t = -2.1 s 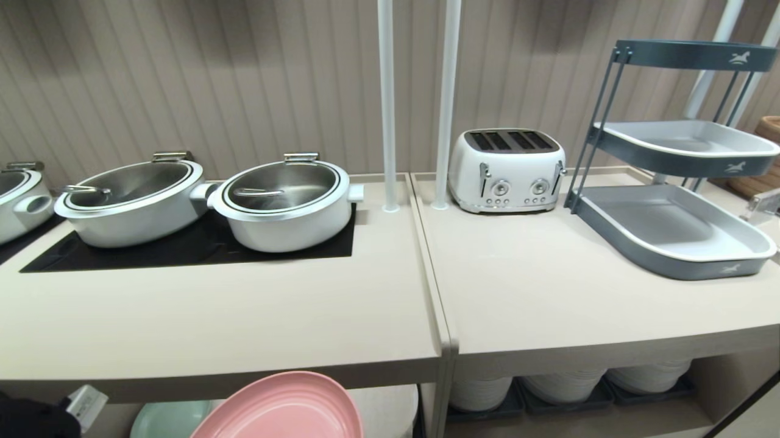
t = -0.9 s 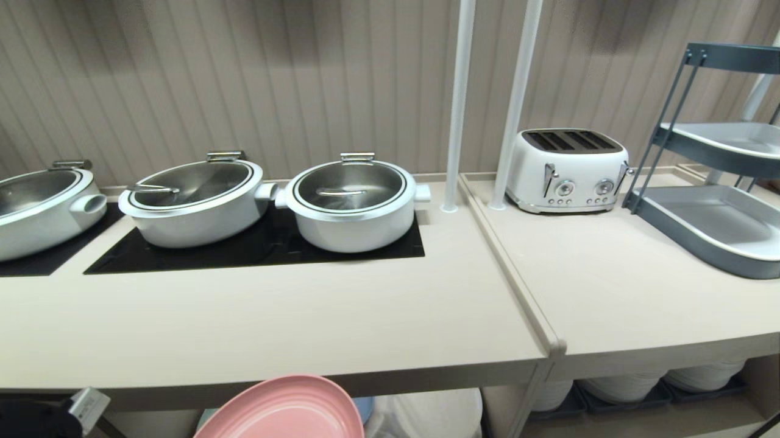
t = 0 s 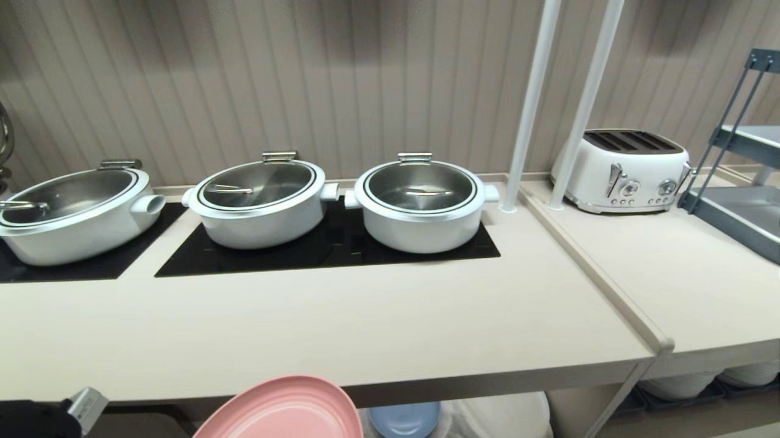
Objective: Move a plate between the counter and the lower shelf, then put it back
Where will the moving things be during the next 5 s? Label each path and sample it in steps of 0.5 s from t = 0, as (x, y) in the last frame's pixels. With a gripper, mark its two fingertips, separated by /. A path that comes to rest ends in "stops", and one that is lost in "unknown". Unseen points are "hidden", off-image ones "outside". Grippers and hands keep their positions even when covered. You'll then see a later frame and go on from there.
pink plate: (275, 437) (275, 437) (275, 437) (275, 437) (277, 434) (279, 432) (282, 431) (282, 409) (279, 382) (276, 355) (271, 328)
robot's left gripper: outside outside outside outside outside outside outside outside (208, 409)/(212, 407) (209, 373)/(213, 370) (207, 349)/(211, 346)

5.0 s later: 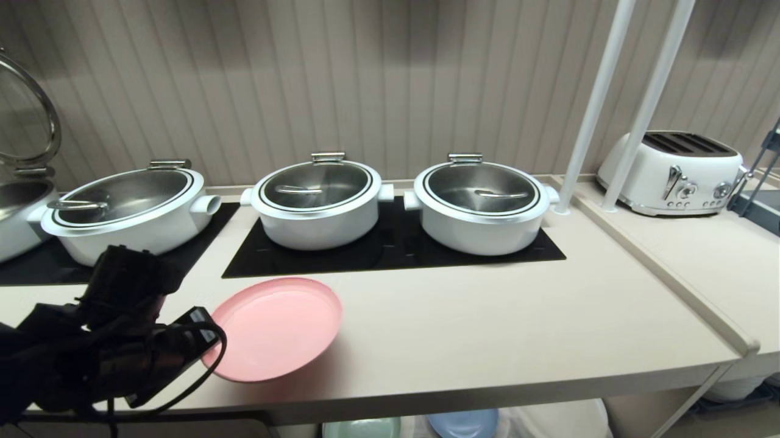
pink plate: (271, 328) (290, 325) (308, 322) (323, 332) (328, 331) (331, 331) stops
robot's left gripper: (207, 349)/(211, 346) (223, 350)/(227, 347) (255, 340)/(258, 338) (269, 349)/(272, 346) (274, 346)/(276, 343) (279, 349)/(281, 347) (281, 351)/(284, 349) (271, 361)/(294, 344) (261, 358)/(301, 326) (222, 383)/(276, 344) (193, 398)/(248, 362)

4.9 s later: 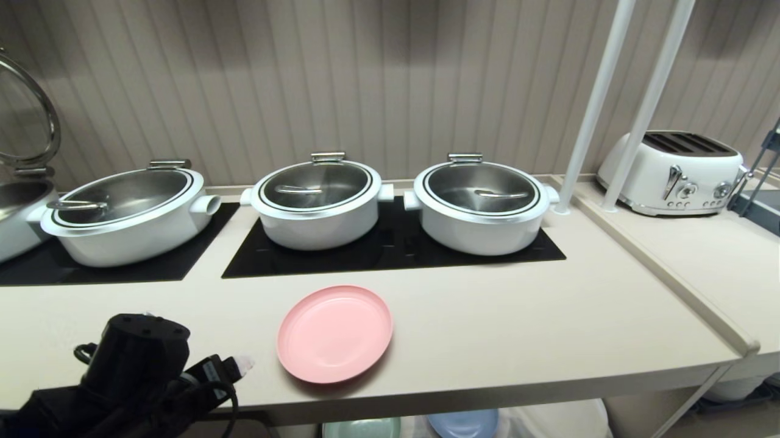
robot's left gripper: (192, 399)/(252, 359) (217, 380)/(219, 378) (195, 384)/(197, 382) (157, 406)/(159, 405) (109, 408)/(112, 407) outside outside outside outside outside outside

